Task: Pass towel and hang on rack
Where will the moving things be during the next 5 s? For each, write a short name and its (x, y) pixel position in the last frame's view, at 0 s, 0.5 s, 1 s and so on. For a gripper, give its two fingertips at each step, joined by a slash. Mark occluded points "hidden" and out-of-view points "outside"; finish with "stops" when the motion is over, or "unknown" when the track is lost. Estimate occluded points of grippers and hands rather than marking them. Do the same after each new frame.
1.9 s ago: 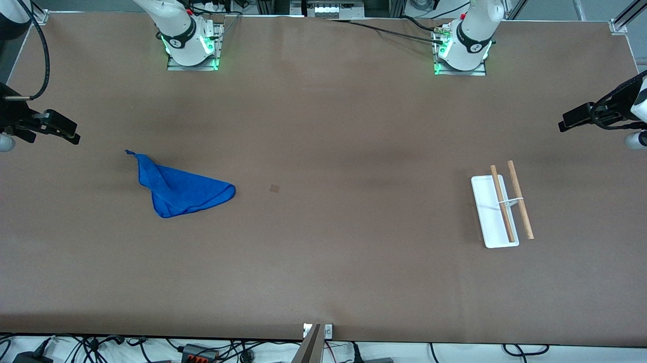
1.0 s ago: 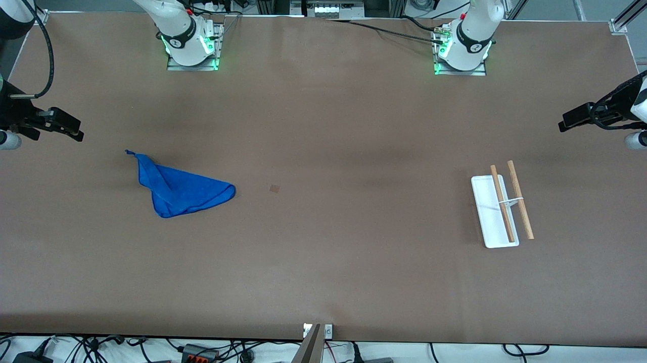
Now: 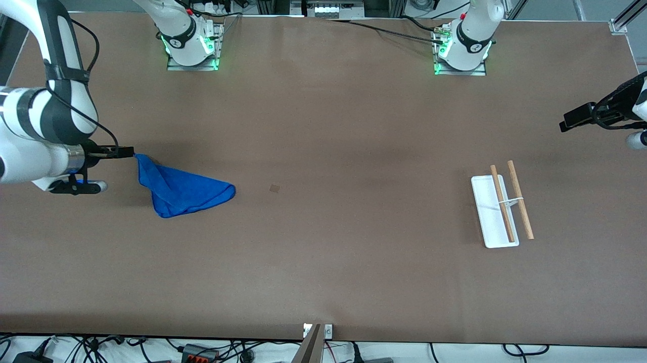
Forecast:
blue towel: (180, 189) (180, 189) (180, 189) (180, 189) (180, 189) (180, 189) (180, 189) (181, 189) (202, 187) (255, 184) (308, 180)
robot's right gripper: (100, 149)/(130, 150) (114, 152)/(140, 150) (126, 150)/(149, 146) (129, 147)/(151, 142) (127, 156)/(149, 148) (128, 158)/(149, 149) (133, 157)/(147, 151) (140, 154)/(140, 154) (142, 150)/(143, 150) (167, 160)/(167, 160) (263, 155)/(263, 155)

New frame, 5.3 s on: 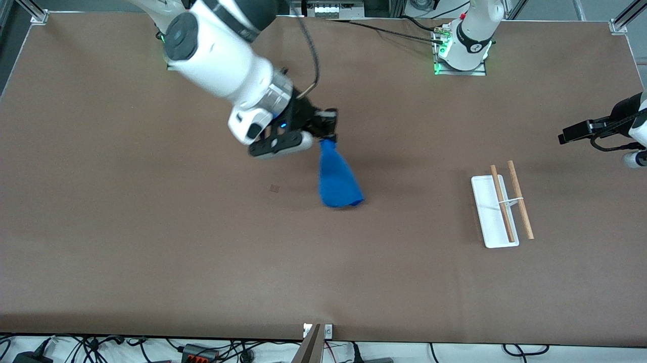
blue towel: (339, 178) (387, 153) (406, 146) (394, 149) (396, 150) (398, 149) (400, 148) (398, 155) (399, 175) (403, 199) (431, 201)
robot's left gripper: (561, 140)/(597, 135) (541, 146)/(576, 148) (524, 151)/(553, 167) (500, 158)/(514, 189) (445, 156)/(443, 189) (422, 157)/(417, 188) (397, 168)/(393, 193) (390, 184)/(390, 187) (389, 192)/(389, 193) (415, 201)/(414, 202) (459, 199)/(459, 200)
robot's right gripper: (334, 141)/(334, 140) (411, 114)/(411, 114) (427, 108)/(427, 108) (426, 109)/(427, 109) (426, 110)/(426, 110) (426, 110)/(426, 110) (425, 111)/(426, 110) (425, 111)/(426, 111) (423, 113)/(427, 111) (367, 141)/(396, 132) (258, 176)/(293, 169)

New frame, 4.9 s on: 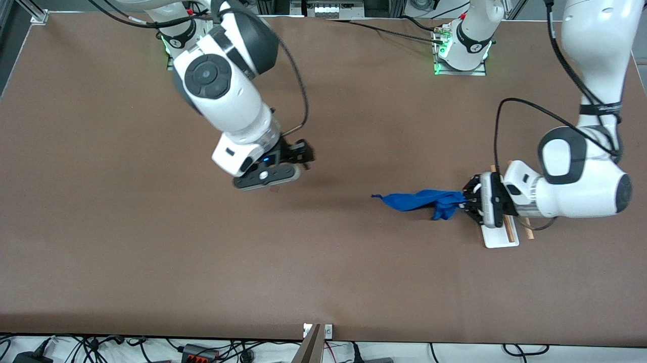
blue towel: (424, 202) (483, 200) (506, 205) (504, 205) (502, 206) stops
robot's left gripper: (452, 200)/(452, 201) (511, 194)/(511, 195) (555, 186)/(556, 187) (547, 193)/(547, 194) (546, 196)/(546, 197) (541, 196)/(544, 200) (549, 189)/(557, 204) (585, 173)/(597, 199) (607, 151)/(625, 174) (580, 144)/(605, 163) (576, 142)/(603, 162)
robot's right gripper: (271, 174)/(306, 167) (199, 177)/(236, 176) (139, 177)/(178, 183) (51, 171)/(94, 175) (14, 155)/(55, 159) (25, 146)/(67, 150) (36, 135)/(76, 138) (33, 134)/(74, 137) (35, 135)/(76, 137) stops

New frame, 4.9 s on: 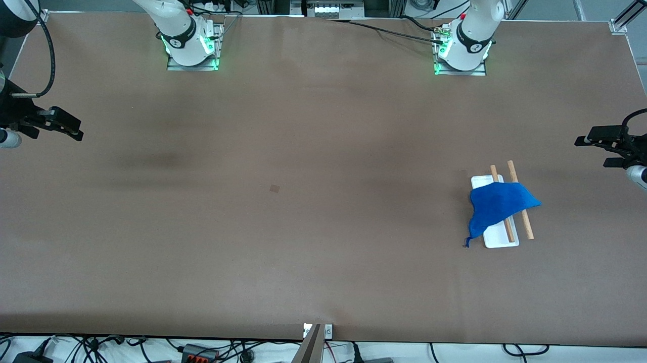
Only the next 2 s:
robot's left gripper: (577, 142)/(603, 162) (578, 139)/(610, 148) (564, 133)/(602, 134) (557, 125)/(595, 126) (557, 126)/(596, 126)

